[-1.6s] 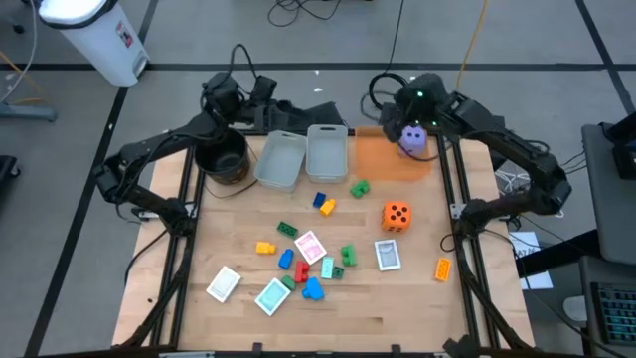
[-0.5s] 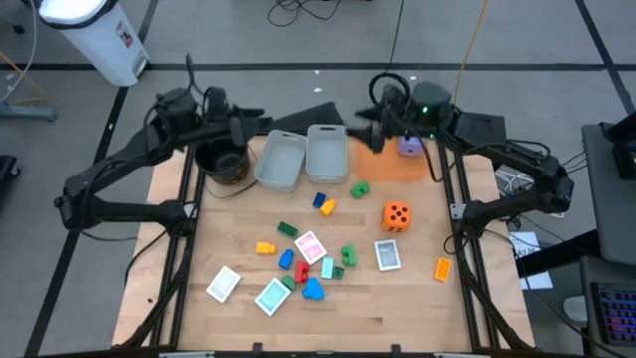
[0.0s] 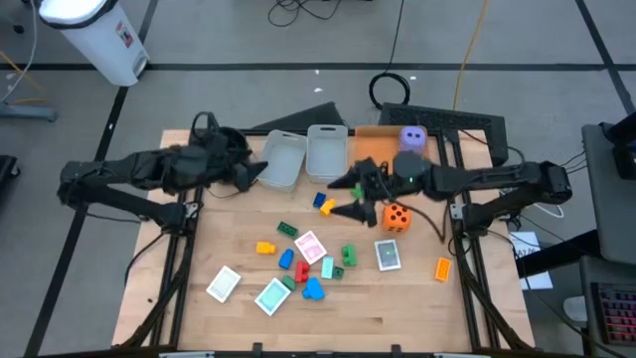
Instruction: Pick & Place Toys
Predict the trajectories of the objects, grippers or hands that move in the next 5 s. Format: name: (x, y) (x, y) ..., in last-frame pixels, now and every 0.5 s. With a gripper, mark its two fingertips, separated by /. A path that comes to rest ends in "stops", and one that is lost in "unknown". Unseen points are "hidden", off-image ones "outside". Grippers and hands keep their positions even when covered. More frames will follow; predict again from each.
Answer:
robot's left gripper: (253, 151)/(269, 162) (259, 160)/(272, 178) (265, 166)/(272, 189) (249, 195)/(255, 217) (258, 185)/(267, 206) (266, 189)/(275, 211) (266, 181)/(276, 202) (266, 173)/(277, 194) (271, 171)/(281, 192) stops
robot's right gripper: (330, 210)/(327, 188) (327, 192)/(332, 165) (340, 174)/(354, 149) (346, 205)/(356, 180) (337, 214)/(343, 189) (366, 206)/(375, 182) (412, 233)/(430, 214) (423, 259)/(450, 249) (432, 255)/(462, 253) (429, 262)/(457, 262) (428, 264)/(456, 265)

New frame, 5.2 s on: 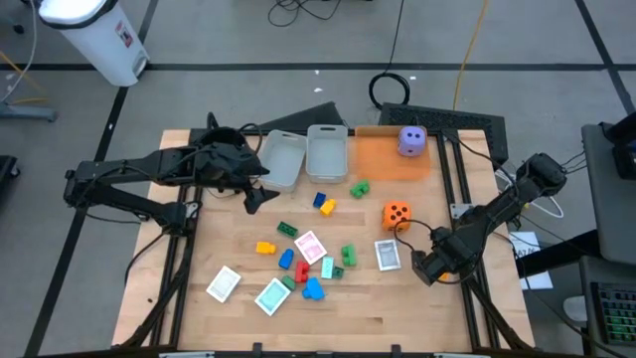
yellow toy brick: (442, 270) (442, 270) (442, 270) hidden hidden (397, 235) (373, 181) (367, 159) (360, 162) stops
robot's left gripper: (271, 172)/(281, 193) (271, 172)/(281, 193) (271, 172)/(281, 193) (271, 172)/(282, 192) (272, 171)/(282, 192) (273, 171)/(283, 191) (288, 175)/(294, 192) (342, 174)/(339, 168) (360, 173)/(349, 156) (360, 171)/(349, 157) (358, 173)/(351, 163)
robot's right gripper: (430, 264)/(458, 264) (429, 267)/(455, 267) (426, 269)/(451, 269) (432, 270)/(444, 270) (428, 268)/(437, 268) (389, 234)/(394, 236) (372, 179)/(371, 179) (363, 163)/(363, 157) (359, 169)/(360, 160) (352, 172)/(353, 164) (353, 167)/(354, 158)

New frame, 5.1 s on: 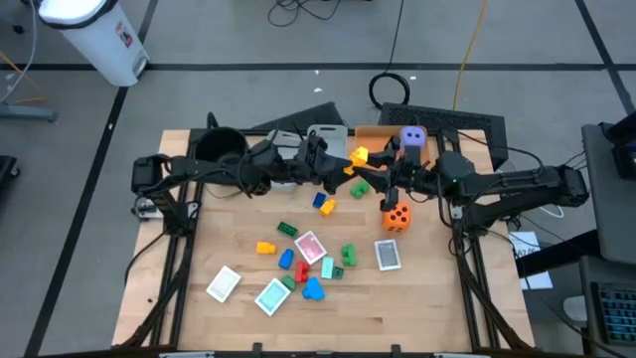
yellow toy brick: (356, 161) (356, 161) (356, 160) (356, 162) (356, 164) (354, 168) (350, 171) (350, 168) (348, 164) (343, 157) (338, 150)
robot's left gripper: (358, 173)/(351, 164) (357, 170)/(350, 161) (357, 171)/(349, 162) (357, 173)/(349, 164) (357, 173)/(349, 164) (358, 172)/(350, 163) (356, 170)/(351, 165) (354, 168)/(350, 164) (354, 168)/(351, 165) (353, 167)/(349, 164) (343, 151)/(340, 149)
robot's right gripper: (353, 166)/(354, 157) (353, 166)/(354, 157) (352, 169)/(353, 160) (351, 172)/(352, 163) (352, 174)/(353, 165) (352, 177)/(352, 168) (346, 177)/(346, 168) (346, 174)/(347, 164) (346, 173)/(347, 163) (348, 171)/(350, 155) (361, 170)/(363, 152)

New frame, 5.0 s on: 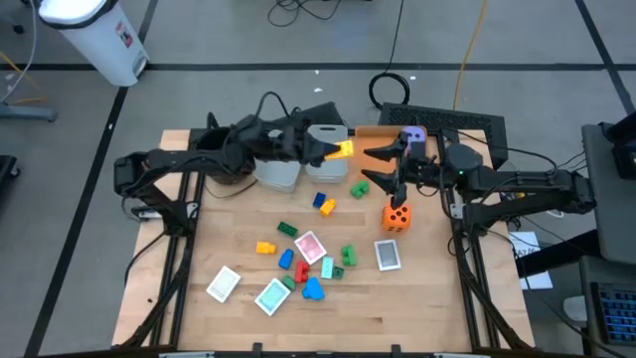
yellow toy brick: (338, 150) (333, 155) (319, 139) (295, 120) (283, 125) (271, 130) (270, 129) (272, 136) (275, 140) stops
robot's left gripper: (343, 151)/(340, 149) (338, 155)/(338, 154) (326, 145)/(328, 144) (282, 110)/(287, 111) (280, 129)/(285, 129) (270, 134)/(275, 136) (270, 133)/(273, 136) (271, 139)/(274, 142) (274, 143)/(278, 145) stops
robot's right gripper: (361, 170)/(363, 152) (355, 172)/(358, 157) (356, 178)/(359, 165) (356, 187)/(359, 173) (359, 187)/(363, 174) (360, 174)/(365, 163) stops

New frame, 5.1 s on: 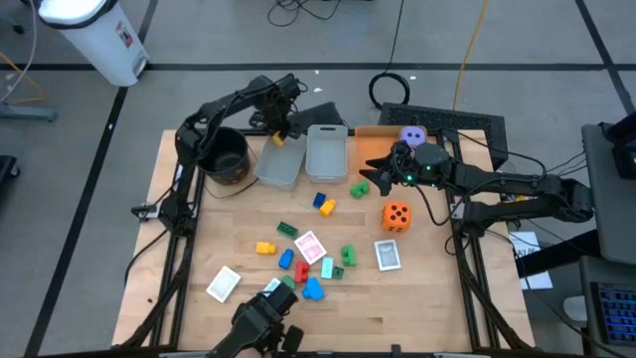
yellow toy brick: (278, 138) (277, 135) (277, 134) (277, 137) (281, 138) (285, 139) (289, 141) stops
robot's left gripper: (277, 140)/(282, 141) (276, 136)/(281, 137) (275, 135)/(280, 136) (274, 141)/(281, 142) (277, 140)/(284, 140) (283, 142)/(289, 143) (288, 142)/(296, 142) (283, 135)/(296, 136) (292, 119)/(303, 121) (289, 110)/(296, 118) (319, 159)/(323, 168)

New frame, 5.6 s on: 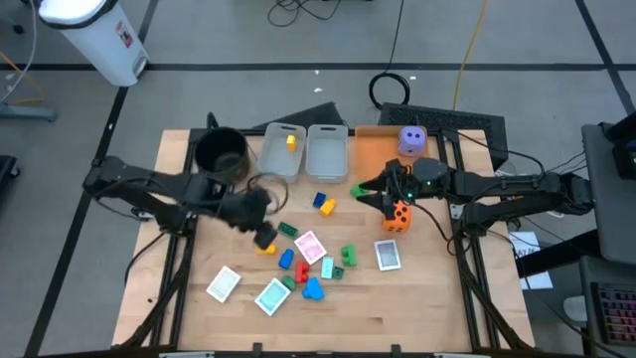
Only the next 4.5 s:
robot's left gripper: (264, 226)/(275, 236) (212, 259)/(227, 265) (199, 259)/(214, 267) (196, 259)/(212, 269) (201, 269)/(222, 282) (210, 277)/(228, 292) (213, 272)/(232, 287) (215, 270)/(233, 286) (217, 272)/(234, 287) (212, 271)/(229, 284)

